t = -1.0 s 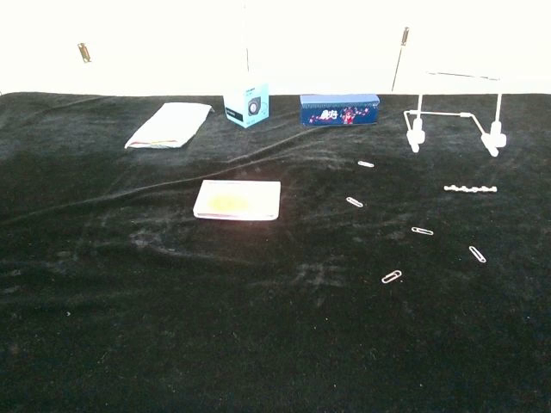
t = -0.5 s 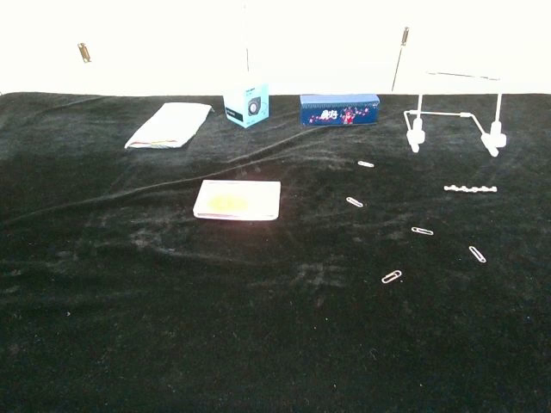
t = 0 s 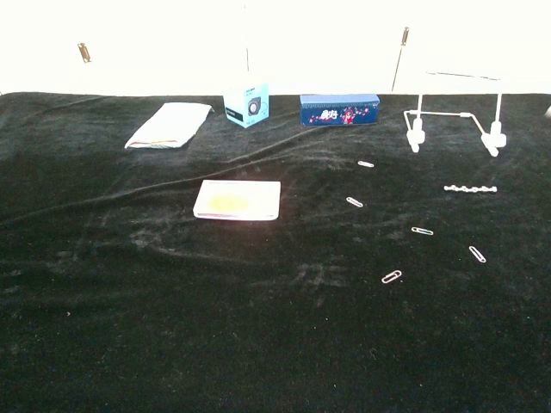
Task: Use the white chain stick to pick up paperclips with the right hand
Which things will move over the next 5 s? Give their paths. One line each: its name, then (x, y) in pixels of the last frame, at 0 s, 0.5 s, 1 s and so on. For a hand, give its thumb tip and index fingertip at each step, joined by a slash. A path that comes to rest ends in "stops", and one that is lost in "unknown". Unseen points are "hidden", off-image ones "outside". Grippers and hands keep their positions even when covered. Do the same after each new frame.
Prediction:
white chain stick: (471, 188) (471, 188) (471, 188) (471, 188) (471, 188) (472, 189) (475, 189) (475, 186) (469, 180) (453, 169) (443, 154)
right robot hand: (549, 151)/(547, 116) (491, 182)/(476, 163) (481, 187)/(470, 172) (467, 194)/(458, 179) (455, 191)/(450, 183) (451, 190)/(448, 186) (453, 191)/(450, 187) (456, 186)/(454, 183) (455, 178)/(452, 174) (447, 164)/(444, 159) (440, 145)/(437, 141)

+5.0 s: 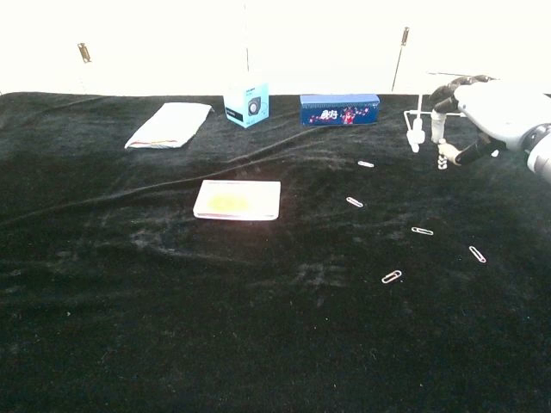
white chain stick: (443, 154) (416, 147) (396, 147) (376, 147) (358, 147) (355, 157) (365, 185) (401, 171) (489, 171) (543, 200) (545, 216)
metal paperclip: (366, 163) (366, 163) (366, 163) (363, 163) (350, 162) (344, 171) (352, 199) (384, 184) (466, 183) (517, 209) (526, 218)
metal paperclip: (355, 202) (355, 202) (355, 202) (355, 202) (355, 202) (355, 202) (357, 202) (390, 189) (473, 188) (526, 213) (531, 224)
right robot hand: (440, 145)/(437, 141) (417, 138)/(412, 132) (395, 136)/(393, 132) (375, 137)/(372, 132) (357, 137)/(355, 132) (356, 146)/(353, 141) (367, 174)/(364, 169) (404, 160)/(402, 154) (496, 160)/(494, 153) (549, 188)/(548, 181) (549, 192)/(546, 161)

